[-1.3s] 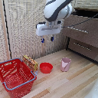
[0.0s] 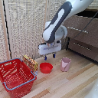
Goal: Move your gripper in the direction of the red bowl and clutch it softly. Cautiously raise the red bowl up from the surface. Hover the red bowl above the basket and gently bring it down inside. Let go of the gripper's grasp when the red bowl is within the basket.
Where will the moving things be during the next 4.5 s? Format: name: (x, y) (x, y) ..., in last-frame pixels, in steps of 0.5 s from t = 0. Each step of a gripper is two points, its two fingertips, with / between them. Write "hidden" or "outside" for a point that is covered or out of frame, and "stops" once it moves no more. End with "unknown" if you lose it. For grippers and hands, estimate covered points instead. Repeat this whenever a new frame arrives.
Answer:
red bowl: (46, 68) (46, 68) (46, 68) (45, 67) (44, 65) (42, 57) (41, 48) (39, 40) (33, 36) (23, 42)
gripper: (55, 57)/(47, 59) (56, 65)/(49, 67) (56, 67)/(49, 70) (54, 68)/(52, 69) (50, 65)/(50, 65) (49, 56)/(48, 56) (48, 46)/(47, 46) (46, 39)/(45, 39) (41, 35)/(40, 36) (31, 40)/(31, 40)

